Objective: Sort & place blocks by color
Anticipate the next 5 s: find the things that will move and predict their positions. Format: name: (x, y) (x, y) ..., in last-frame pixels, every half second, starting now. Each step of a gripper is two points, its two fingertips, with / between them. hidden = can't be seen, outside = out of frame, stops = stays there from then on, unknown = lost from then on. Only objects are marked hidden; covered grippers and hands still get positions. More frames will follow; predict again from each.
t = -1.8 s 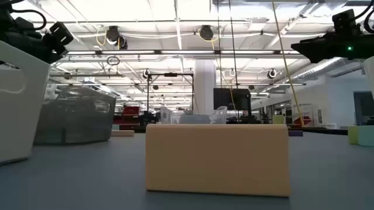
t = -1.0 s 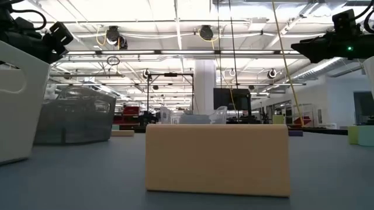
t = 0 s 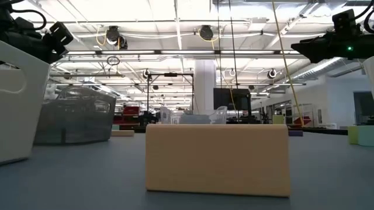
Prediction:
robot's left gripper: (64, 55)/(69, 51) (64, 55)/(69, 51) (64, 55)/(69, 51) (53, 51)/(61, 52) (52, 49)/(60, 49) (74, 50)/(78, 46) (85, 46)/(87, 39) (92, 42)/(93, 35) (111, 73)/(116, 71) (121, 94)/(126, 92) (109, 118)/(119, 116)

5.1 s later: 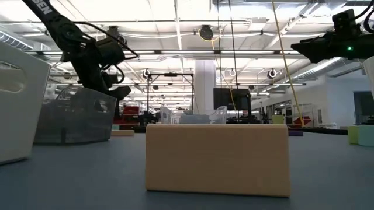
teal cube block: (114, 129) (114, 129) (130, 80) (146, 31) (156, 16) (136, 52) (84, 88) (69, 131) (54, 132) stops
robot's left gripper: (107, 119)/(119, 118) (109, 128)/(122, 128) (115, 126)/(122, 125) (155, 36)/(158, 32) (158, 5)/outside (139, 59)/(142, 49) (76, 93)/(81, 85) (76, 99)/(87, 84) (121, 87)/(128, 82) (125, 118)/(127, 119) (123, 132)/(124, 136)

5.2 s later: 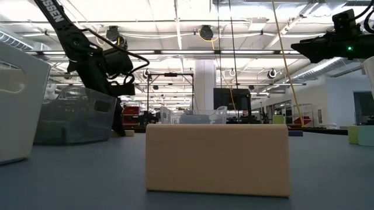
flat tan wooden block: (121, 133) (126, 127) (149, 44) (153, 9) (168, 14) (182, 43) (193, 80) (191, 113) hidden hidden hidden
robot's left gripper: (123, 135)/(123, 139) (131, 127)/(133, 128) (157, 37)/(159, 33) outside outside (194, 24)/(197, 19) (198, 75)/(203, 72) (190, 97)/(201, 90) (160, 91)/(166, 91) (122, 117)/(123, 119) (109, 125)/(108, 129)
robot's right gripper: (292, 47)/(300, 44) (292, 47)/(300, 44) (292, 47)/(300, 44) (292, 47)/(300, 44) (296, 36)/(297, 50) (294, 34)/(293, 50) (291, 33)/(288, 50) (289, 39)/(286, 55) (288, 43)/(286, 58) stops

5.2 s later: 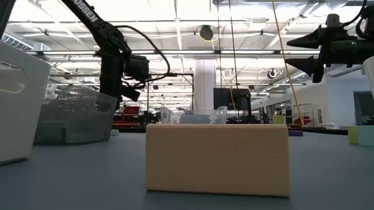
light blue flat block: (110, 132) (109, 132) (121, 121) (152, 92) (162, 73) (159, 60) (127, 64) (78, 90) (79, 131) stops
robot's left gripper: (107, 130)/(106, 134) (102, 136)/(101, 138) (104, 136)/(104, 137) (133, 115)/(135, 115) (198, 19)/(200, 15) (199, 21)/(201, 14) (120, 73)/(125, 69) (76, 90)/(86, 89) (71, 90)/(87, 89) (74, 91)/(87, 90) (75, 91)/(87, 90)
robot's right gripper: (287, 46)/(286, 61) (286, 50)/(286, 65) (286, 51)/(285, 67) (286, 50)/(285, 67) (289, 38)/(286, 54) (289, 34)/(284, 50) (289, 32)/(280, 47) (274, 74)/(274, 83) (276, 101)/(281, 102) (272, 110)/(281, 111) (270, 118)/(278, 118)

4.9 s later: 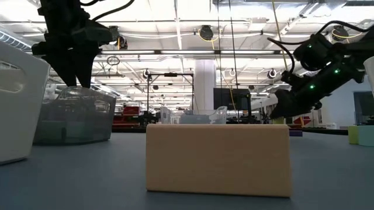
lime green cylinder block: (278, 124) (275, 124) (251, 58) (252, 17) (255, 15) hidden hidden hidden hidden hidden hidden
robot's left gripper: (75, 91)/(87, 90) (75, 91)/(87, 90) (106, 84)/(117, 80) (165, 43)/(172, 31) (165, 43)/(172, 31) (168, 58)/(176, 50) (183, 98)/(186, 98) (203, 109)/(204, 112) (199, 138)/(200, 143) (194, 147)/(195, 149) (206, 96)/(209, 92)
robot's right gripper: (270, 116)/(279, 116) (267, 115)/(270, 116) (256, 23)/(255, 28) (244, 15)/(240, 22) (267, 5)/(262, 17) outside outside outside outside outside outside

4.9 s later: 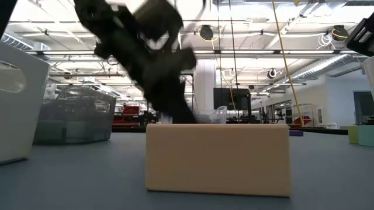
robot's left gripper: (196, 127)/(198, 125) outside outside outside outside outside outside outside outside outside (196, 18)/outside
robot's right gripper: outside outside outside/(325, 36) outside/(320, 38) outside/(320, 38) outside/(320, 38) outside/(320, 38) outside/(320, 38) outside/(307, 7) outside outside

